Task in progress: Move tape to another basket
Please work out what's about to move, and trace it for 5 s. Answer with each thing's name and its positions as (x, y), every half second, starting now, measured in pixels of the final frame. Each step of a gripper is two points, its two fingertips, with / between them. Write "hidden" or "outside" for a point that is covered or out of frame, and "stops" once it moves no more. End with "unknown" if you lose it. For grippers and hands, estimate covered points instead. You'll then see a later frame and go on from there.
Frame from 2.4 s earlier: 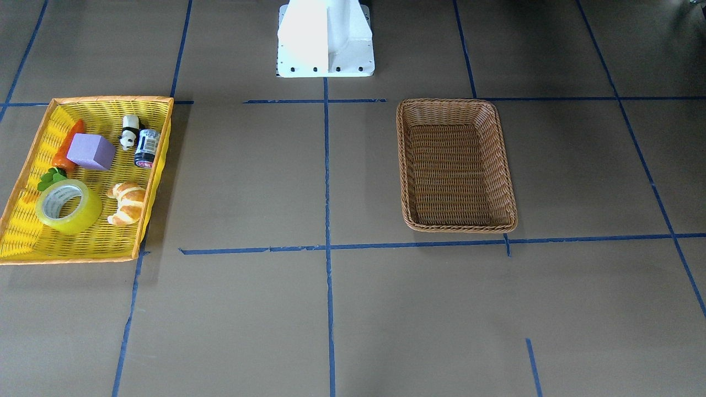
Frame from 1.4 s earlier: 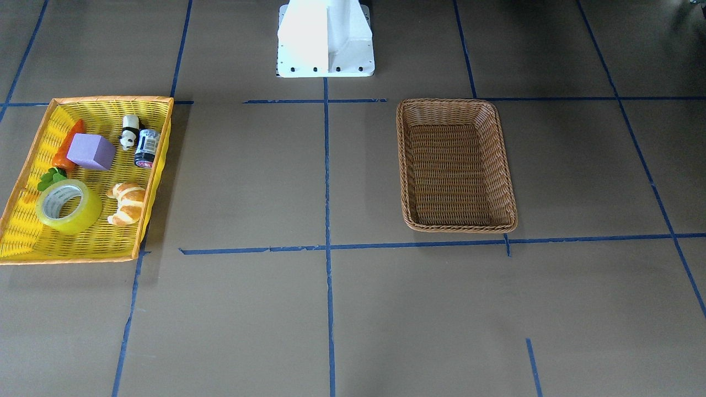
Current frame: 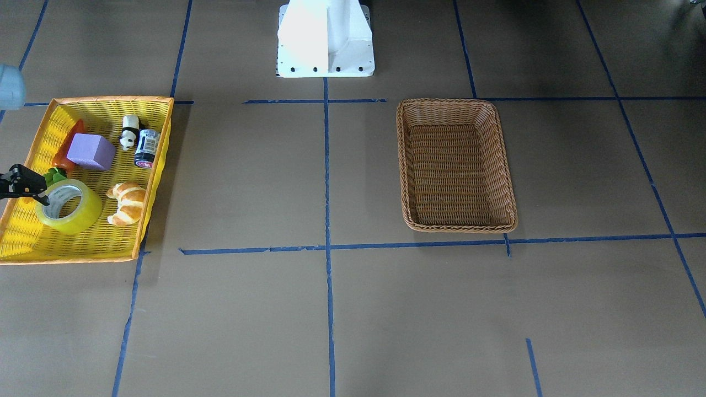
yellow tape roll: (69, 206) (69, 206) (69, 206) (62, 208) (52, 209) (50, 210) (86, 196) (131, 174) (179, 141) (213, 101) hidden
robot's left gripper: outside outside outside outside outside outside outside/(691, 128) (666, 137)/(636, 127) (592, 106)/(580, 83) (491, 56)/(480, 18) outside
robot's right gripper: (47, 202)/(1, 222) (62, 208)/(19, 226) (72, 206)/(33, 224) (65, 213)/(50, 220) (46, 217)/(38, 221) (34, 218)/(25, 221) (67, 204)/(58, 207) (124, 180)/(116, 184) (185, 136)/(179, 142) (232, 74)/(227, 82) (265, 4)/(263, 15)

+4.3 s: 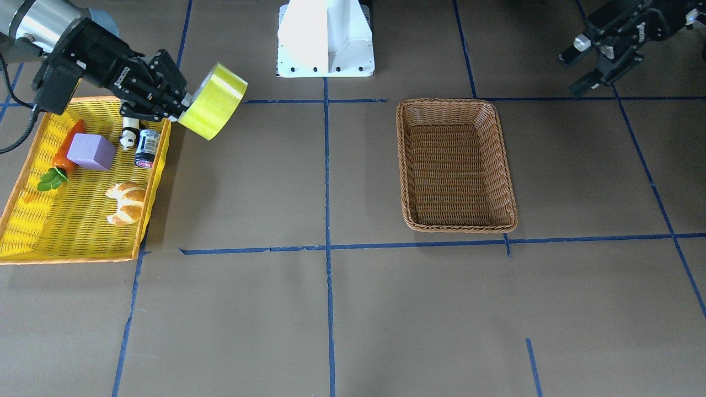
robot's left gripper: (525, 75)/(514, 42) (443, 14)/outside outside outside outside outside outside outside outside outside outside
robot's right gripper: (217, 97)/(212, 105) (257, 29)/(253, 39) outside outside outside outside outside outside stops

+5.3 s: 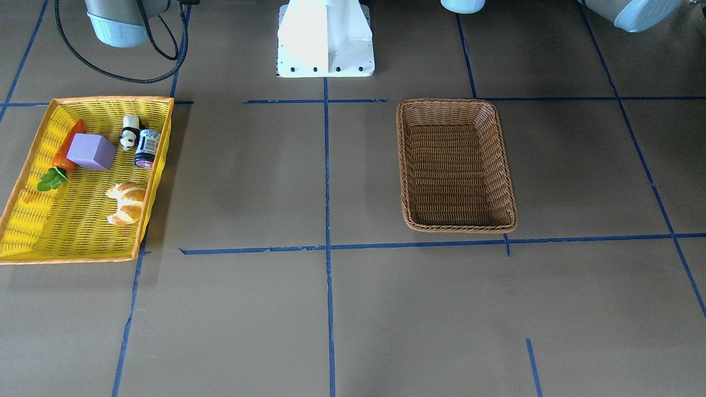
yellow tape roll: hidden hidden hidden hidden hidden (343, 19) (379, 60) (415, 101) (445, 138) (458, 161) (452, 169)
robot's left gripper: outside outside outside outside outside outside (345, 64)/(338, 59) (391, 109)/(382, 107) (424, 143)/(416, 142) (435, 160)/(427, 160) (433, 165)/(425, 165)
robot's right gripper: outside outside outside outside/(281, 3) outside/(248, 35) (224, 60)/(198, 88) (192, 124)/(155, 136) (145, 154)/(97, 162) (57, 156)/(4, 168) (7, 145)/outside (4, 144)/outside

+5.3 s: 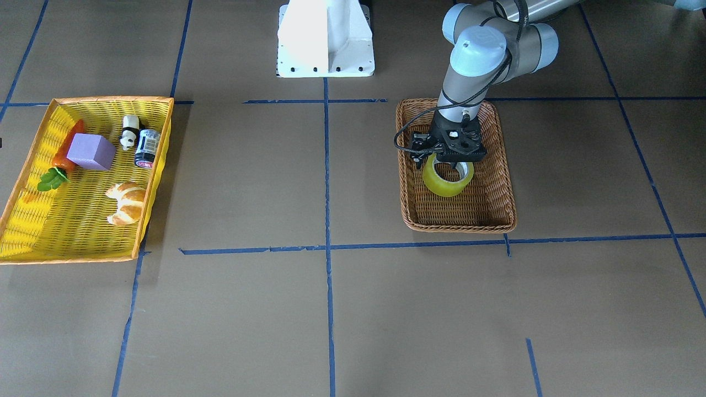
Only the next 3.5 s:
robot's left gripper: (443, 164)/(415, 164) (496, 164)/(454, 159) (633, 169)/(585, 159) outside/(695, 136) outside stops
robot's right gripper: (2, 146)/outside outside outside stops

